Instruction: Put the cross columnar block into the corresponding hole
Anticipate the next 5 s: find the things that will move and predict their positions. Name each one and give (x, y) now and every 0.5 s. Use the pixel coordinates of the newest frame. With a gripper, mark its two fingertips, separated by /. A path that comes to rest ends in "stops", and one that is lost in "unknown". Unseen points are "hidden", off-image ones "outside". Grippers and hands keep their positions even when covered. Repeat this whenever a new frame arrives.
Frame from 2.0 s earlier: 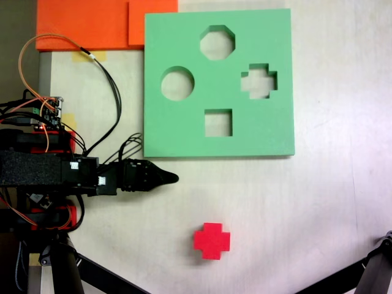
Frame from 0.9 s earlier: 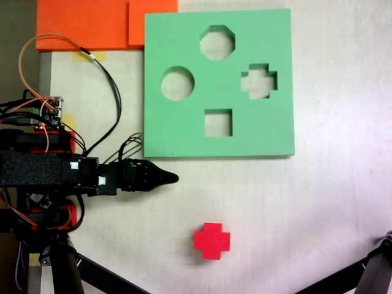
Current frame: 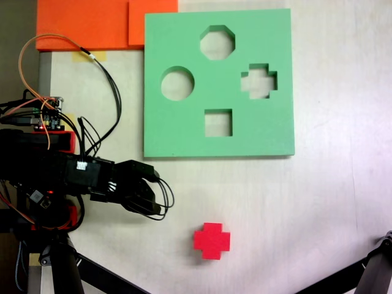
red cross-shaped block: (212, 241) (212, 241) (212, 241) (212, 241) (212, 241) (212, 241) (212, 240) (211, 222) (208, 179) (204, 136) (222, 105)
black robot gripper: (153, 203)/(150, 195) (161, 225)/(157, 205) (180, 250)/(181, 215) (200, 273)/(203, 225) (206, 276)/(210, 225) (209, 267)/(212, 225) (210, 258)/(212, 224) (209, 239)/(210, 206) (203, 195)/(204, 162) (198, 152)/(198, 119) (216, 121)/(215, 88)

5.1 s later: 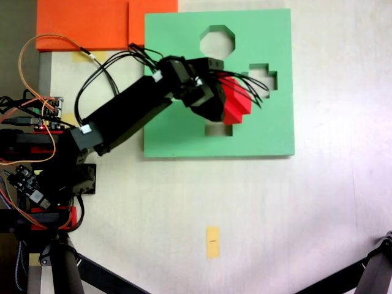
red cross-shaped block: (228, 100) (239, 85) (246, 78) (249, 73) (252, 73) (254, 77) (255, 75) (256, 74) stops
black robot gripper: (222, 116)/(221, 83) (233, 102)/(232, 69) (239, 95)/(238, 62) (242, 91)/(241, 59) (245, 91)/(244, 59) (247, 94)/(246, 61) (247, 92)/(246, 60) (246, 90)/(245, 58) (246, 90)/(246, 59) (252, 92)/(251, 60) (253, 91)/(252, 58)

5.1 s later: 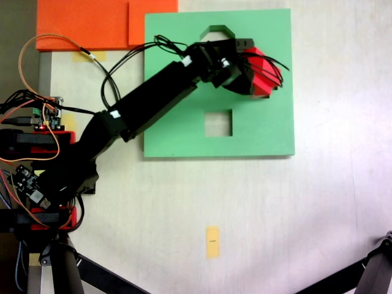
red cross-shaped block: (258, 72) (236, 79) (237, 82) (247, 80) (250, 77) (250, 73) (257, 73) (260, 72) (261, 75) (260, 77) (260, 78)
black robot gripper: (253, 90)/(252, 58) (231, 96)/(229, 62) (236, 99)/(234, 65) (251, 99)/(247, 64) (258, 95)/(251, 61) (259, 90)/(251, 57) (266, 90)/(257, 57) (270, 88)/(261, 56) (270, 91)/(262, 59) (257, 106)/(253, 63) (244, 119)/(234, 75)

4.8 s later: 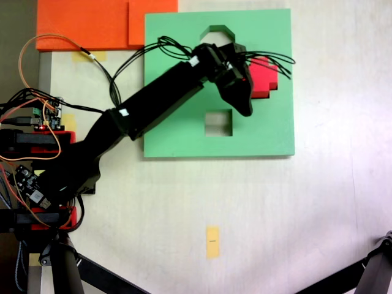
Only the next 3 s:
black robot gripper: (249, 115)/(248, 65) (236, 125)/(212, 90) (201, 185)/(189, 167) (182, 180)/(178, 180) (178, 178)/(176, 178) stops

